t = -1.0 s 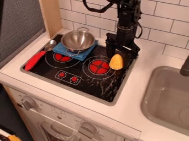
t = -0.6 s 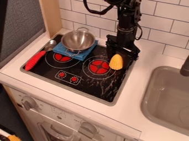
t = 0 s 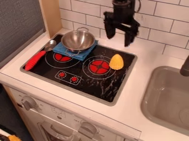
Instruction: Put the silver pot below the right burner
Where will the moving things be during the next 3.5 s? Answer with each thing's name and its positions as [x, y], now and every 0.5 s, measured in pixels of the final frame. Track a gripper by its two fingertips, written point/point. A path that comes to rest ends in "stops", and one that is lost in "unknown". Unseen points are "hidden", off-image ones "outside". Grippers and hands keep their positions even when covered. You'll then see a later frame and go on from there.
silver pot: [78, 42] [78, 42] [78, 42] [81, 43] [82, 45] [75, 69] [74, 80] [76, 84]
black robot gripper: [110, 38]/[127, 46] [94, 37]/[110, 45] [80, 48]/[95, 54] [88, 50]/[97, 54] [89, 46]/[92, 48] [85, 73]/[88, 75] [85, 91]/[90, 95] [87, 85]/[108, 92]

